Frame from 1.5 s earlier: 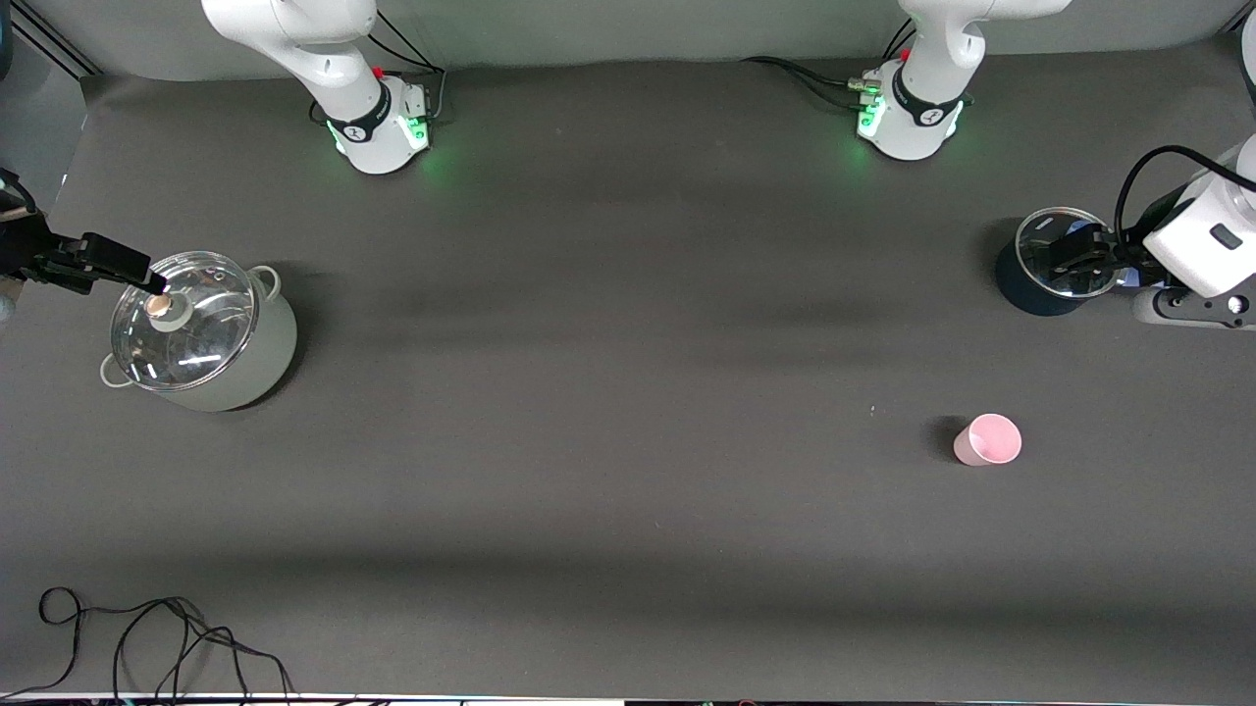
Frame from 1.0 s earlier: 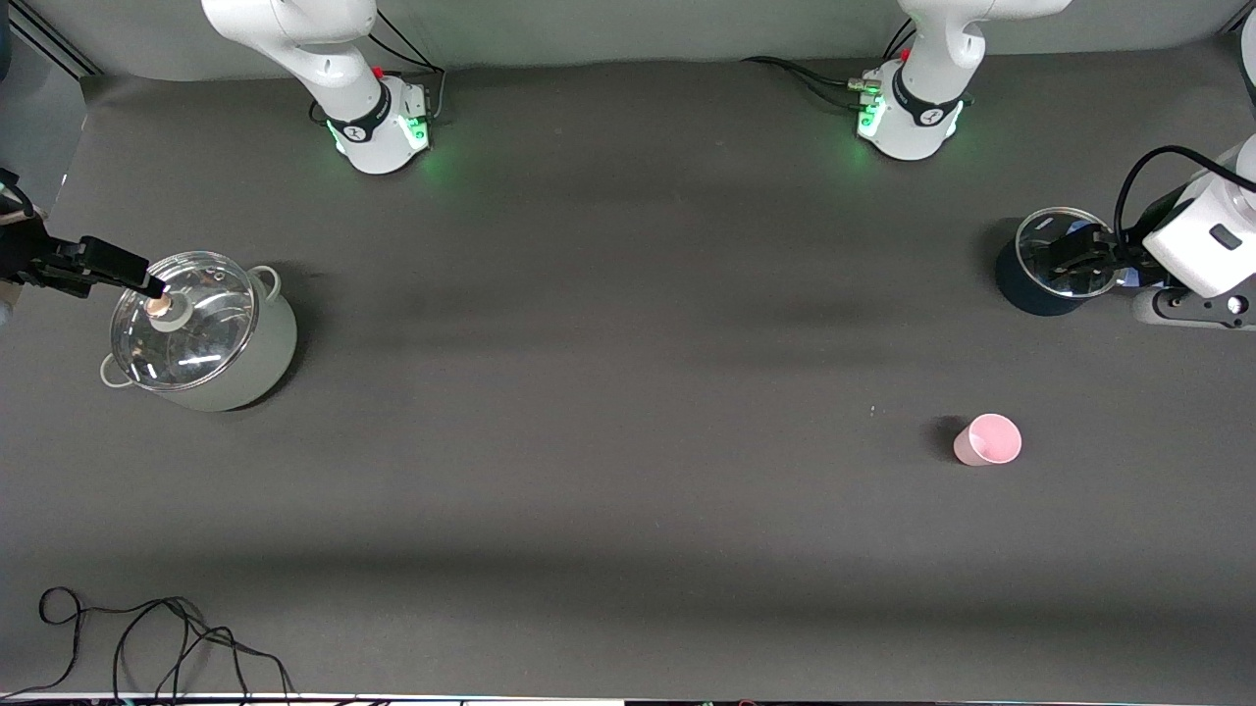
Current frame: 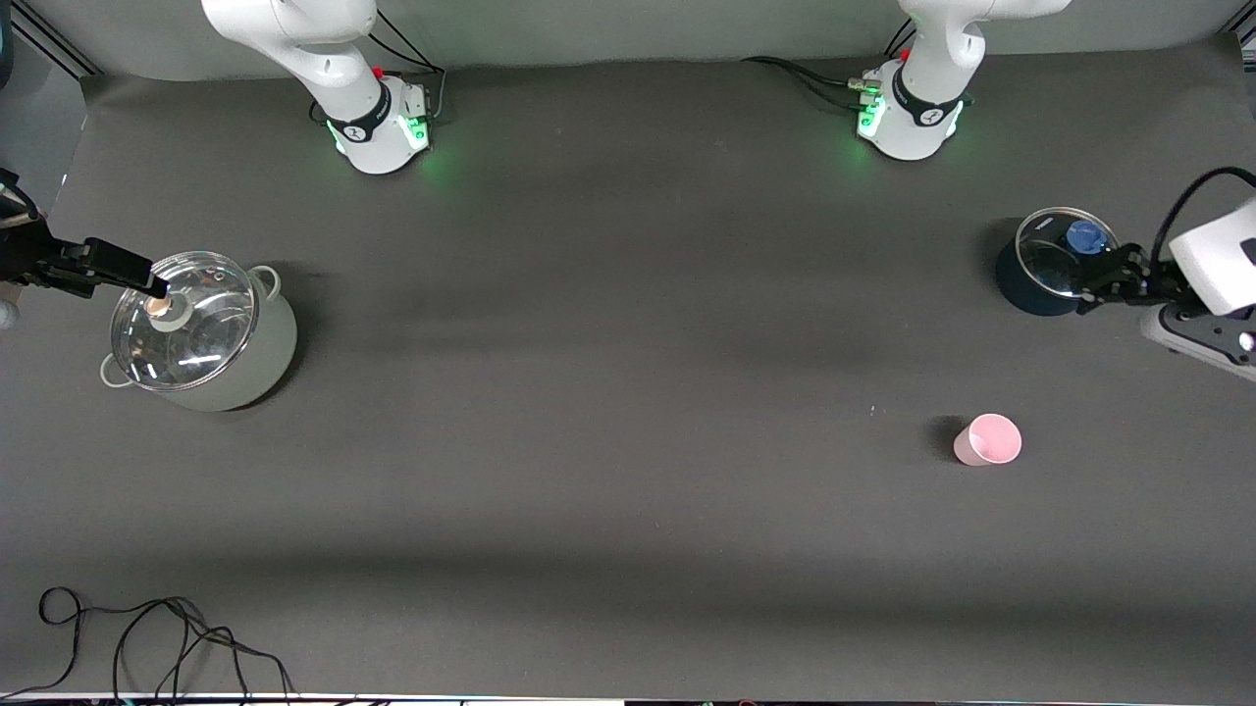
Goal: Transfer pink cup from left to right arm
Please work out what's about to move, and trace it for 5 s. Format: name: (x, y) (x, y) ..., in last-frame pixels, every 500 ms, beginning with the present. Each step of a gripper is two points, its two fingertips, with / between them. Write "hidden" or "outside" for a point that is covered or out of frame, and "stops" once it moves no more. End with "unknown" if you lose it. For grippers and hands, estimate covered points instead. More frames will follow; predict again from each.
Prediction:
robot's left gripper: (1084, 309)/(1170, 344) (1131, 342)/(1197, 395) (1155, 369)/(1195, 431) (1127, 380)/(1150, 441) (1081, 375)/(1099, 431) (1030, 386)/(1053, 437) (989, 404)/(1014, 453) (965, 413)/(991, 461) (953, 418)/(979, 466) (951, 429)/(969, 462) (944, 447)/(962, 483)

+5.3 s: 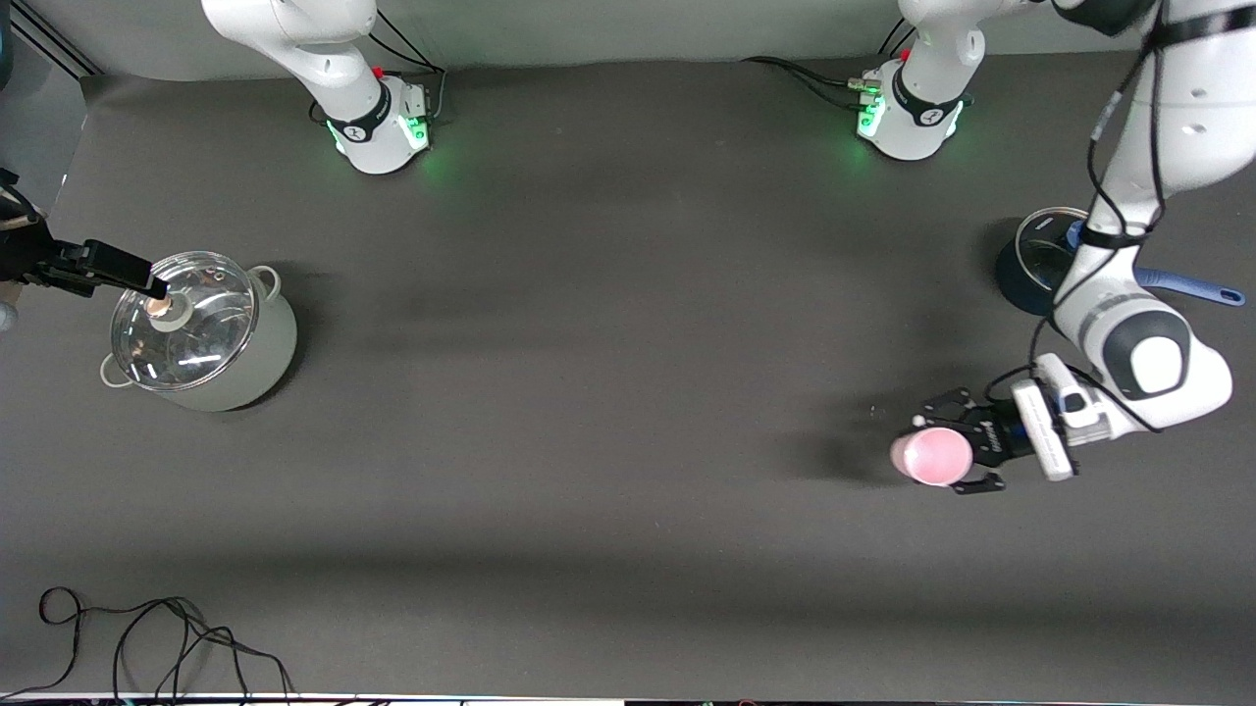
pink cup: (932, 455) (831, 393) (729, 330) (628, 268) (618, 263) (619, 265) (622, 268) (618, 267) (613, 269) (577, 274) (475, 284)
robot's left gripper: (900, 439)/(915, 480) (790, 405)/(802, 449) (696, 334)/(705, 380) (622, 266)/(629, 309) (615, 263)/(623, 306) (614, 263)/(623, 306) (617, 268)/(627, 311) (615, 266)/(625, 309) (613, 265)/(624, 309) (617, 261)/(636, 323) (666, 308)/(692, 372)
robot's right gripper: (95, 289)/(162, 292) (142, 270)/(186, 301) (276, 252)/(301, 306) (407, 237)/(420, 306) (504, 181)/(523, 247) (578, 194)/(601, 255) (586, 212)/(606, 268) (609, 243)/(612, 251) (610, 248)/(611, 250) (572, 254)/(573, 256) (452, 236)/(454, 238)

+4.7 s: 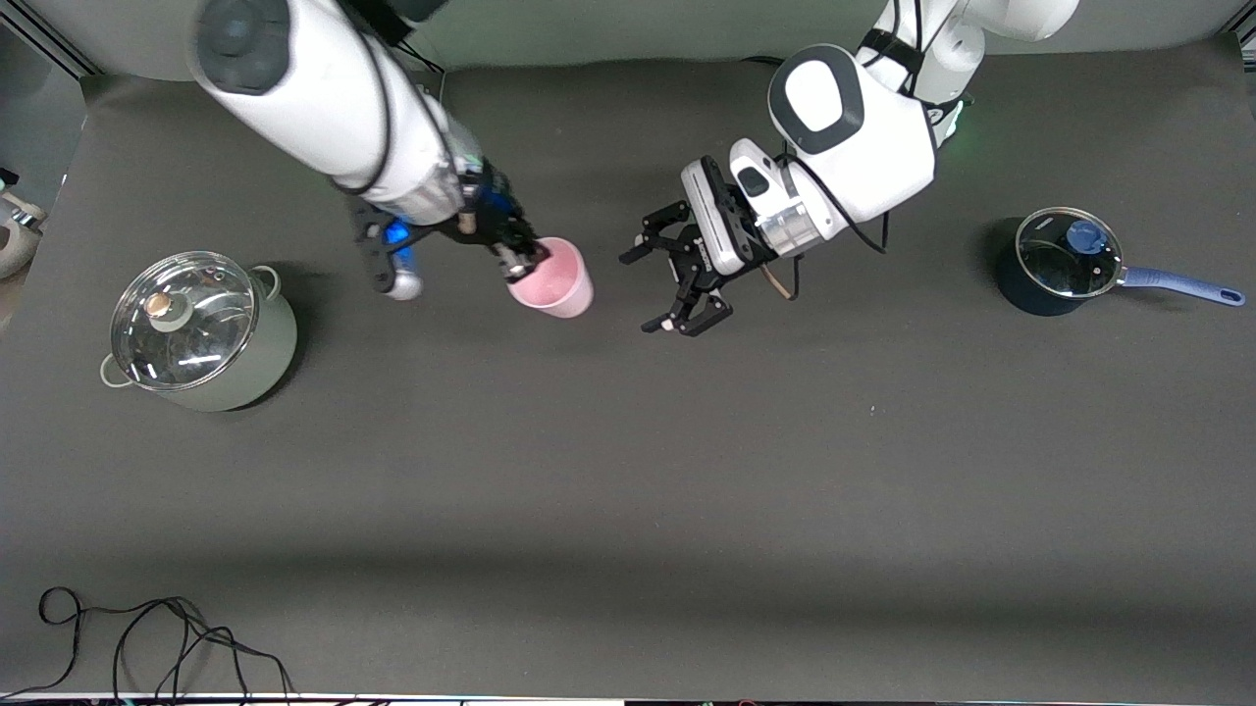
pink cup: (552, 277) (441, 287) (330, 298) (253, 325) (300, 358) (324, 374) (334, 386) stops
robot's left gripper: (622, 265)/(643, 329) (698, 319)/(721, 384) (828, 296)/(848, 352) (988, 275)/(1026, 318) (1047, 288)/(1107, 311) (1047, 289)/(1122, 293) (1043, 298)/(1121, 298) (1041, 305)/(1119, 304) (1036, 308)/(1114, 307) (1045, 307)/(1122, 307) (1051, 308)/(1130, 307)
robot's right gripper: (542, 254)/(543, 256) (390, 223)/(391, 224) (224, 237)/(226, 238) (228, 318)/(230, 319) (281, 353)/(282, 354) (307, 374)/(308, 375) (319, 387)/(320, 387) (307, 391)/(333, 396) (233, 347)/(284, 353) (111, 266)/(175, 270) (87, 266)/(156, 272)

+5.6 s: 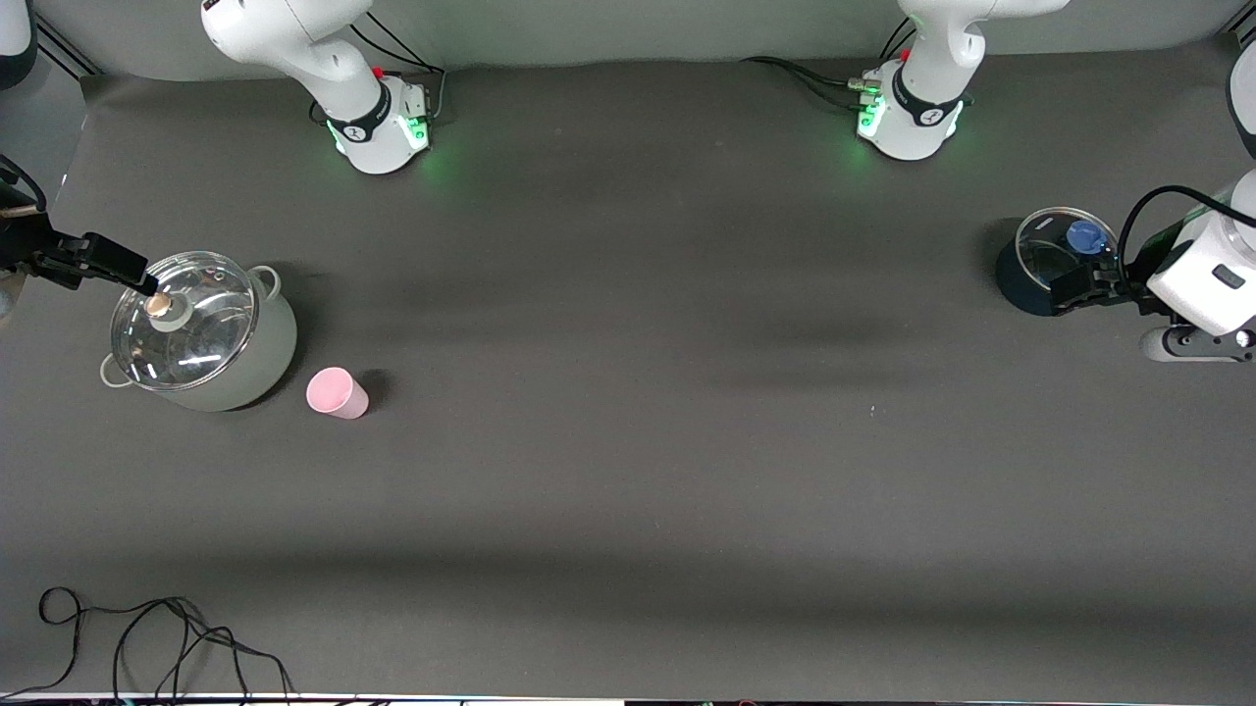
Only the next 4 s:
robot's right gripper: (81, 283)/(152, 289) (83, 281)/(156, 287) (84, 284)/(158, 287) (115, 305)/(184, 304) (134, 294)/(201, 291) (131, 295)/(199, 292) (111, 309)/(182, 307) (119, 307)/(189, 308) (129, 294)/(198, 295)

